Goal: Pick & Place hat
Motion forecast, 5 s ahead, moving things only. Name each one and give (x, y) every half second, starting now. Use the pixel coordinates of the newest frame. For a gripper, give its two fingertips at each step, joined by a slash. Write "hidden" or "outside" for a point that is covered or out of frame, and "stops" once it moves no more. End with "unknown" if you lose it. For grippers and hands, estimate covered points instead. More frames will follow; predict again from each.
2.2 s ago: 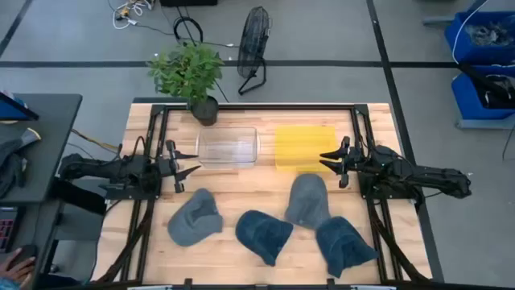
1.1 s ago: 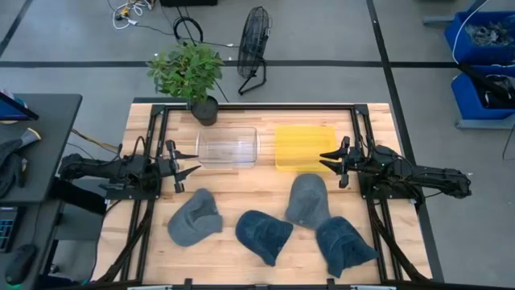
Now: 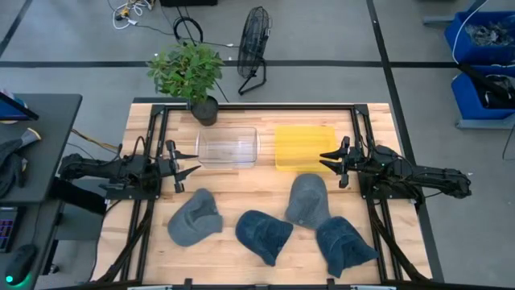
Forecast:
robot's left gripper: (199, 157)/(200, 166) (199, 157)/(200, 166) (199, 157)/(200, 166) (199, 157)/(200, 166) (199, 157)/(200, 166) (199, 157)/(200, 166) (199, 157)/(199, 164) (199, 157)/(199, 164) (199, 157)/(199, 164) (193, 150)/(193, 158) (210, 171)/(210, 179)
robot's right gripper: (319, 161)/(320, 155) (319, 161)/(320, 155) (319, 161)/(320, 155) (319, 161)/(320, 155) (319, 161)/(320, 155) (319, 160)/(320, 155) (320, 160)/(320, 156) (320, 155)/(321, 151) (327, 164)/(325, 159) (323, 178)/(318, 168) (308, 203)/(306, 194)

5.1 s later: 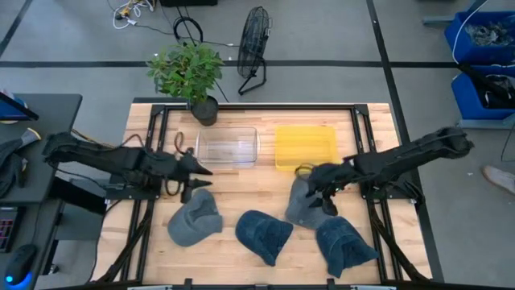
gray cap: (307, 202) (306, 201) (305, 199) (297, 195) (302, 155) (308, 139) (307, 152) stops
robot's left gripper: (213, 176)/(213, 185) (218, 183)/(217, 192) (219, 183)/(218, 192) (219, 183)/(218, 192) (219, 183)/(218, 192) (219, 183)/(218, 192) (219, 183)/(218, 192) (220, 184)/(220, 192) (215, 198)/(217, 205) (193, 199)/(198, 203) (195, 212)/(198, 214)
robot's right gripper: (308, 208)/(306, 198) (306, 204)/(304, 194) (303, 195)/(301, 185) (297, 197)/(297, 196) (298, 138)/(298, 137) (311, 131)/(311, 131) (310, 146)/(310, 145) (308, 145)/(312, 141) (277, 151)/(280, 146) (273, 153)/(274, 148) (273, 153)/(274, 148)

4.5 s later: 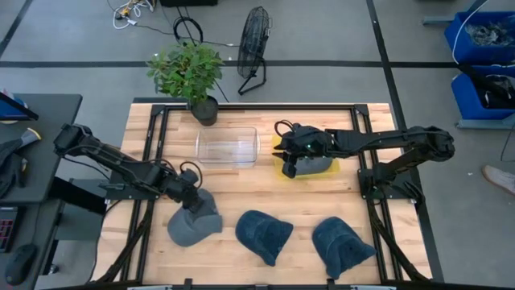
gray cap: (195, 219) (194, 218) (193, 217) (204, 212) (222, 204) (230, 201) (235, 200) (238, 201) (241, 208) (261, 187) (291, 147)
robot's left gripper: (193, 199)/(198, 203) (195, 212)/(198, 214) (186, 215)/(191, 217) (195, 209)/(195, 209) (220, 201)/(220, 201) (228, 191)/(228, 191) (235, 195)/(235, 195) (239, 195)/(239, 195) (239, 194)/(239, 195) (236, 193)/(237, 195) (234, 192)/(235, 196)
robot's right gripper: (273, 153)/(274, 148) (273, 153)/(274, 148) (274, 153)/(275, 148) (273, 153)/(275, 148) (269, 169)/(269, 163) (263, 199)/(258, 191) (243, 201)/(239, 190) (241, 195)/(238, 186) (243, 191)/(243, 191) (258, 193)/(259, 192) (315, 142)/(315, 141)

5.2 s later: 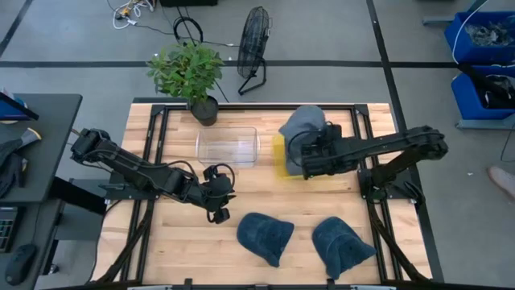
gray cap: (303, 131) (306, 139) (308, 147) (308, 147) (295, 143) (287, 145) (287, 143) (298, 138) (309, 143) (311, 135) (310, 147)
robot's right gripper: (322, 135)/(322, 135) (314, 154)/(315, 154) (320, 151)/(321, 151) (320, 155)/(321, 155) (307, 150)/(308, 150) (299, 150)/(300, 151) (300, 149)/(301, 150) (307, 145)/(308, 147) (314, 154)/(315, 155) (318, 148)/(319, 149) (316, 160)/(317, 162)

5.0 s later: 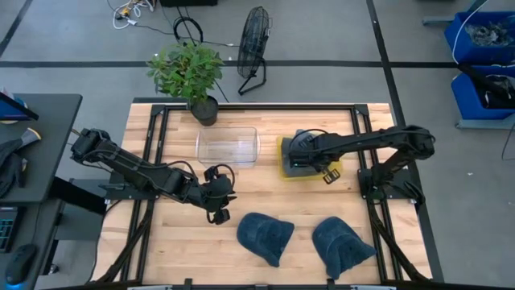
robot's left gripper: (235, 193)/(236, 197) (235, 193)/(236, 197) (235, 193)/(236, 197) (235, 193)/(236, 197) (235, 193)/(236, 197) (235, 193)/(236, 197) (235, 193)/(236, 197) (239, 192)/(240, 196) (234, 196)/(235, 200) (245, 208)/(246, 216) (263, 224)/(265, 233)
robot's right gripper: (316, 160)/(317, 162) (310, 160)/(311, 161) (312, 158)/(314, 161) (309, 155)/(315, 164) (305, 147)/(316, 157) (295, 159)/(310, 156) (286, 158)/(296, 147) (294, 196)/(294, 180) (279, 203)/(280, 187) (278, 210)/(277, 193) (287, 218)/(286, 202)

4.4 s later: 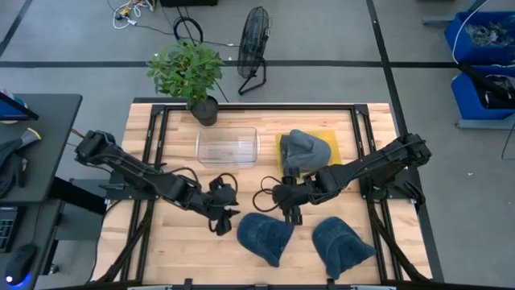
dark blue cap: (266, 237) (258, 237) (251, 236) (245, 236) (245, 227) (243, 196) (232, 163) (225, 141) (228, 140) (228, 147) (228, 153)
robot's left gripper: (239, 205)/(240, 212) (263, 225)/(264, 234) (252, 226)/(253, 236) (241, 219)/(243, 228) (243, 214)/(244, 217) (241, 191)/(242, 192) (228, 135)/(229, 135) (221, 132)/(222, 132) (226, 132)/(226, 132) (227, 146)/(228, 147) (221, 143)/(224, 146)
robot's right gripper: (279, 207)/(278, 191) (286, 215)/(285, 199) (290, 224)/(287, 207) stops

